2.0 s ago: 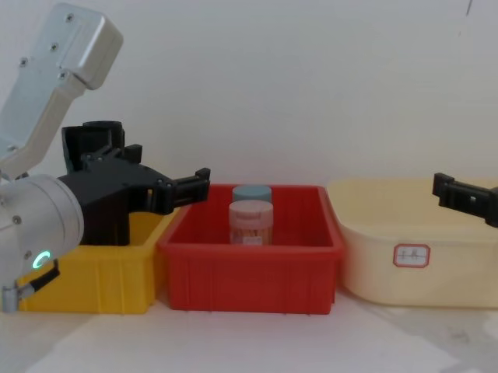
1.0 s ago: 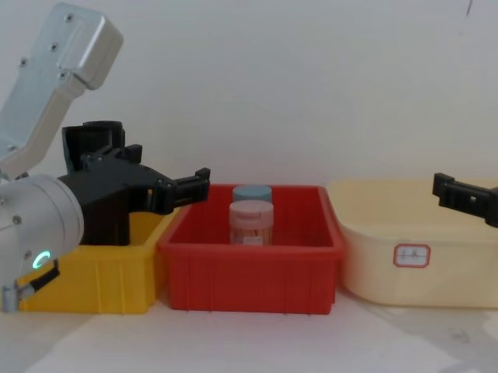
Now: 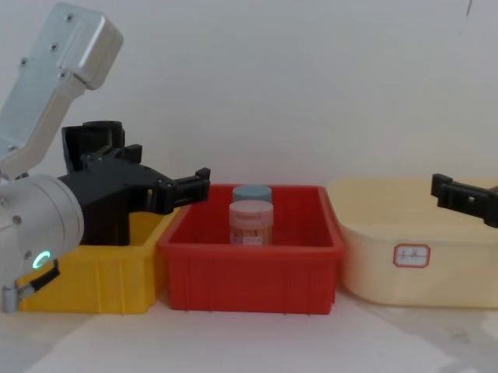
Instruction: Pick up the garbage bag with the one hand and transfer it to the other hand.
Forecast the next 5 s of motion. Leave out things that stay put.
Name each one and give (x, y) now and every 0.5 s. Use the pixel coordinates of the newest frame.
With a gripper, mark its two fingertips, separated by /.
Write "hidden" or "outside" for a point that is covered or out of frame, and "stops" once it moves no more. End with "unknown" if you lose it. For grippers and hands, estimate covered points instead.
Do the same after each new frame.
robot's left gripper: (144, 148)/(208, 174) (144, 148)/(208, 174) (144, 148)/(208, 174) (143, 147)/(208, 173) (114, 143)/(185, 166) (78, 148)/(151, 173) (43, 139)/(110, 168) (37, 118)/(100, 148) (19, 129)/(84, 151) outside/(65, 163) (30, 160)/(89, 171)
robot's right gripper: (435, 179)/outside (408, 178)/(470, 160) (356, 166)/(406, 144) (318, 168)/(361, 149) (301, 174)/(341, 157) (291, 183)/(329, 166) (283, 189)/(322, 171) (268, 187)/(307, 169) (261, 185)/(300, 167) (252, 189)/(291, 171) (244, 191)/(283, 173)

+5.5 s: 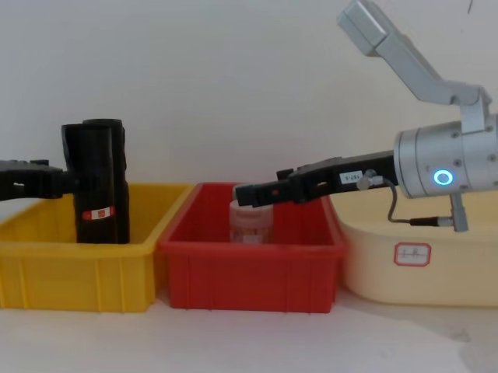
robot's left gripper: (51, 163)/(107, 174) (61, 162)/(115, 174) (66, 160)/(118, 172) (82, 159)/(132, 171) (93, 159)/(140, 170) stops
robot's right gripper: (237, 194)/(276, 176) (230, 196)/(269, 177) (226, 195)/(264, 176) (221, 195)/(259, 177) (218, 200)/(256, 182) (222, 201)/(259, 183) (226, 211)/(261, 192) (224, 221)/(259, 201) (223, 222)/(256, 203) (228, 220)/(250, 207) (228, 220)/(250, 207)

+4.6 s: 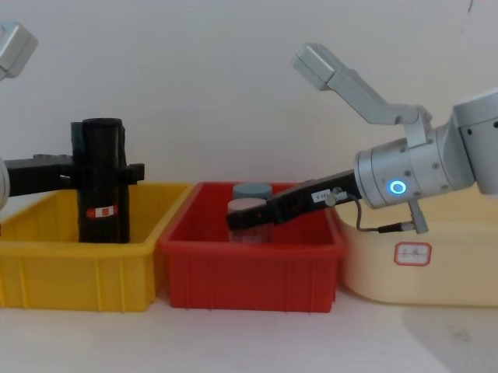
toothpick jar with pink lid: (250, 239) (250, 239) (250, 239) (253, 219) (262, 171) (309, 100) (365, 123) (414, 148) (419, 195) (416, 218) (416, 218)
robot's left gripper: (96, 159)/(143, 170) (97, 159)/(143, 170) (107, 161)/(133, 168) (109, 162)/(130, 167) (109, 162)/(130, 167) (109, 162)/(130, 167) (109, 162)/(130, 167) (109, 162)/(130, 167) (109, 162)/(130, 167) (109, 162)/(130, 167) (111, 154)/(131, 158)
robot's right gripper: (228, 220)/(250, 207) (228, 220)/(250, 207) (228, 220)/(250, 207) (228, 216)/(251, 203) (244, 144)/(267, 134) (289, 78)/(314, 67) (344, 81)/(371, 69) (395, 133)/(423, 122) (403, 152)/(440, 140) (405, 160)/(448, 147) (406, 161)/(449, 149)

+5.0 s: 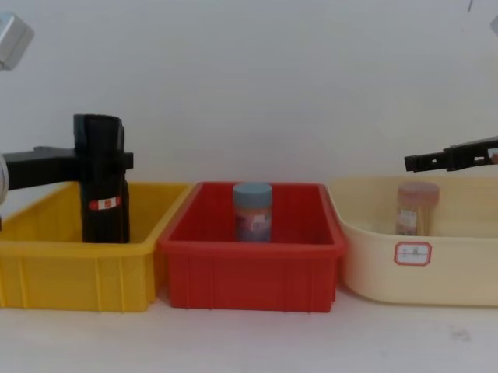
black garbage bag roll with red label: (101, 191) (114, 119) (135, 57) (159, 51) (183, 44) (215, 53) (245, 67) (256, 76) (256, 79) stops
robot's left gripper: (111, 154)/(131, 158) (122, 82)/(143, 87) (143, 4)/(163, 9) outside outside (218, 0)/(235, 3) (254, 17)/(270, 19) (265, 25)/(280, 27) (267, 28)/(282, 31) (270, 27)/(285, 30) (270, 31)/(285, 34)
robot's right gripper: (406, 161)/(449, 149) (406, 162)/(449, 149) (404, 153)/(447, 140) (391, 120)/(431, 106) (360, 100)/(394, 84) (308, 91)/(335, 72) (267, 86)/(289, 67) (267, 76)/(288, 60) (267, 85)/(288, 69) (258, 116)/(286, 94) (268, 114)/(300, 91)

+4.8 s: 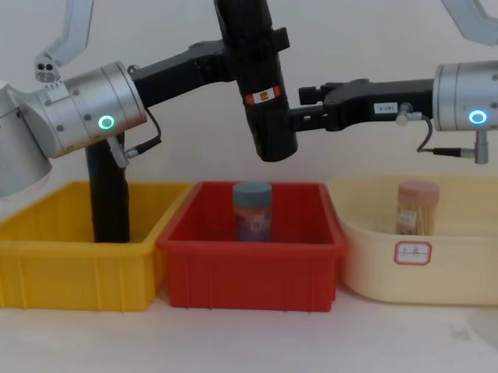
black garbage bag roll with red label: (259, 81) (258, 82) (256, 82) (258, 83) (257, 83) (253, 84) (251, 85) (251, 85) (253, 85) (267, 83) (309, 83)
robot's left gripper: (270, 30)/(285, 33) (269, 32)/(285, 36) (266, 35)/(282, 38) (268, 36)/(284, 39) (267, 36)/(284, 38) (266, 36)/(282, 39) (266, 36)/(282, 39) (265, 36)/(282, 39) (259, 34)/(291, 40) stops
robot's right gripper: (266, 116)/(297, 93) (265, 113)/(297, 89) (252, 112)/(281, 87) (240, 113)/(269, 88) (224, 123)/(252, 97) (223, 122)/(242, 104) (222, 122)/(238, 107) (221, 122)/(238, 107) (221, 122)/(237, 107) (233, 119)/(251, 105) (276, 115)/(296, 105)

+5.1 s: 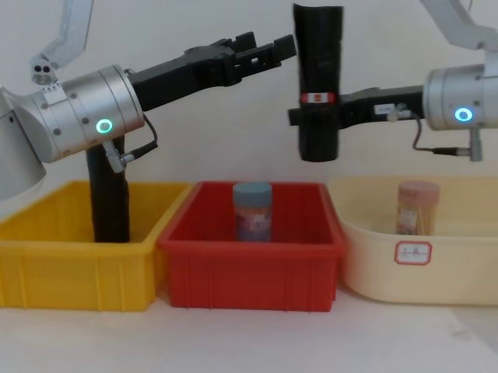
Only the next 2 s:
black garbage bag roll with red label: (318, 83) (403, 80) (482, 78) (491, 170) (493, 190)
robot's right gripper: (288, 114)/(309, 105) (366, 107)/(389, 101) (448, 104)/(475, 99) (470, 109)/outside (471, 113)/outside

